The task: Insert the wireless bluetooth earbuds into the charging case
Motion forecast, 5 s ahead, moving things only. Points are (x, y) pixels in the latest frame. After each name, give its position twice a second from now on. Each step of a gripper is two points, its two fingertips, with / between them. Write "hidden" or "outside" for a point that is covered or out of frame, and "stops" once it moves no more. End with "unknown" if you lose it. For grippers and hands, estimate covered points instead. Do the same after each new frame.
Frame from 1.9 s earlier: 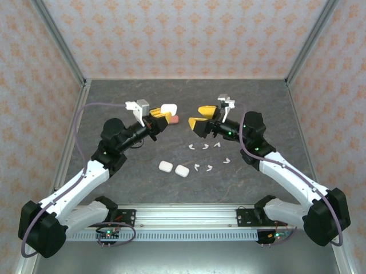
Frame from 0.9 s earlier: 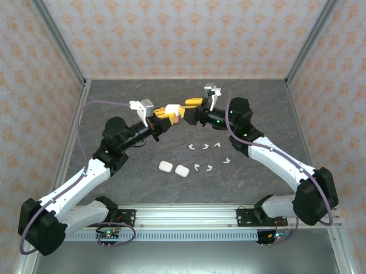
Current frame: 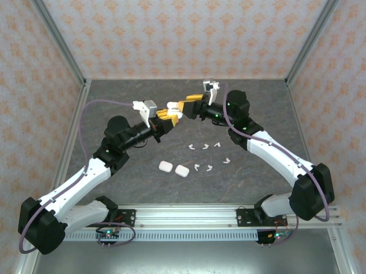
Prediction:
white earbud: (192, 147) (192, 147) (192, 147) (192, 147) (192, 147) (192, 147) (192, 148) (192, 148) hidden hidden (186, 107)
robot's right gripper: (180, 103)/(187, 98) (195, 103)/(204, 99) (200, 124)/(209, 123) (198, 138)/(206, 137) (184, 140)/(190, 138) (183, 145)/(189, 143) (186, 146)/(191, 143) (189, 147)/(194, 145) (193, 146)/(196, 145) (196, 113)/(199, 113) (189, 101)/(192, 100)

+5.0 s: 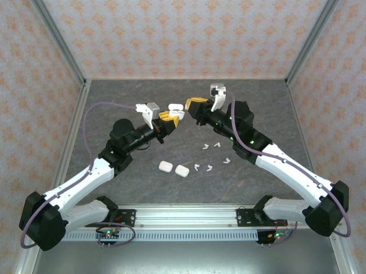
white earbud: (186, 107) (180, 109) (174, 111) (174, 112) (174, 112) (173, 113) (171, 113) stops
robot's right gripper: (188, 101)/(191, 100) (179, 102)/(182, 101) (175, 105)/(178, 104) (175, 108)/(178, 107) (174, 106)/(183, 102) (186, 103)/(198, 99) (189, 113)/(203, 106) (198, 124)/(212, 122) (197, 144)/(211, 143) (198, 143)/(208, 141) (203, 148)/(211, 147)

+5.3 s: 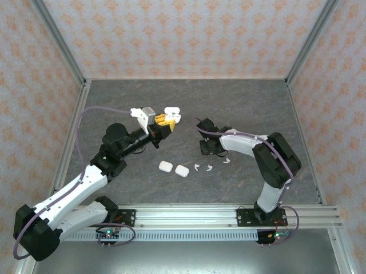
white charging case: (172, 115) (172, 115) (172, 115) (171, 115) (171, 115) (174, 114) (177, 113) (179, 114) stops
white earbud: (169, 116) (169, 116) (169, 116) (168, 115) (168, 115) (171, 114) (174, 113) (176, 114) stops
white earbud: hidden hidden (207, 146) (208, 147) (207, 147) hidden hidden (186, 112) (184, 113) (183, 114) hidden
robot's left gripper: (171, 118)/(173, 120) (171, 118)/(174, 120) (171, 118)/(173, 120) (170, 117)/(172, 120) (170, 117)/(172, 120) (172, 117)/(174, 119) (177, 116)/(179, 118) stops
robot's right gripper: (206, 150)/(213, 148) (205, 146)/(212, 145) (203, 139)/(211, 138) (203, 145)/(210, 144) (204, 145)/(208, 144) (205, 119)/(210, 118) (197, 102)/(201, 101) (187, 107)/(191, 105) (185, 107)/(189, 105) (184, 110)/(188, 109) (181, 110)/(186, 109)

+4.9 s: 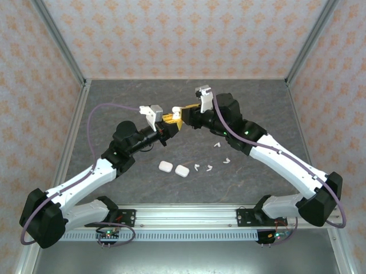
white charging case: (180, 115) (180, 114) (180, 114) (181, 115) (181, 118) (180, 118) (176, 114) (173, 115) hidden (176, 131) (176, 131)
robot's left gripper: (179, 117)/(181, 119) (179, 117)/(181, 119) (179, 116)/(181, 118) (180, 118)/(182, 120) (180, 118)/(182, 120) (180, 119)/(182, 121) (176, 115)/(179, 116) (172, 116)/(175, 116) (172, 124)/(174, 124) (170, 130)/(177, 129) (164, 127)/(173, 126)
robot's right gripper: (181, 110)/(186, 109) (181, 110)/(190, 107) (191, 105)/(205, 101) (176, 118)/(184, 114) (178, 116)/(184, 110) (182, 114)/(191, 107) (207, 99)/(224, 100) (216, 108)/(234, 112) (219, 113)/(237, 117) (219, 113)/(238, 117) (216, 120)/(236, 123)

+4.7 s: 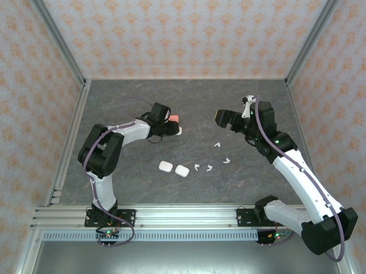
white charging case: (182, 171) (182, 171) (182, 171) hidden hidden hidden hidden hidden (184, 124) stops
robot's left gripper: (168, 130)/(176, 129) (158, 121)/(169, 120) (132, 122)/(152, 117) (128, 122)/(148, 116) (127, 124)/(148, 117) (130, 124)/(150, 119) (142, 117)/(160, 119) (163, 118)/(174, 127) (177, 123)/(184, 130) (181, 125)/(184, 129) (183, 126)/(184, 128)
robot's right gripper: (219, 114)/(238, 117) (207, 132)/(227, 132) (185, 169)/(199, 160) (179, 175)/(189, 166) (181, 178)/(189, 170) (182, 174)/(187, 169) (187, 144)/(193, 137) (189, 132)/(195, 123) (186, 130)/(191, 121) stops

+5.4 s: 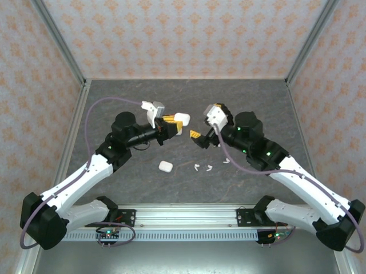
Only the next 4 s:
white charging case: (182, 119) (183, 116) (183, 114) (184, 111) (185, 112) (185, 112) (185, 112) stops
robot's left gripper: (180, 120)/(181, 122) (178, 115)/(180, 117) (182, 113)/(183, 115) (182, 112)/(184, 115) (183, 113)/(185, 116) (183, 115)/(185, 117) (183, 115)/(185, 118) stops
robot's right gripper: (192, 130)/(208, 110) (197, 117)/(209, 106) (192, 112)/(202, 102) (189, 108)/(200, 100) (188, 102)/(200, 96) (193, 101)/(206, 94) (205, 108)/(222, 103) (212, 127)/(227, 126) (217, 137)/(225, 138)

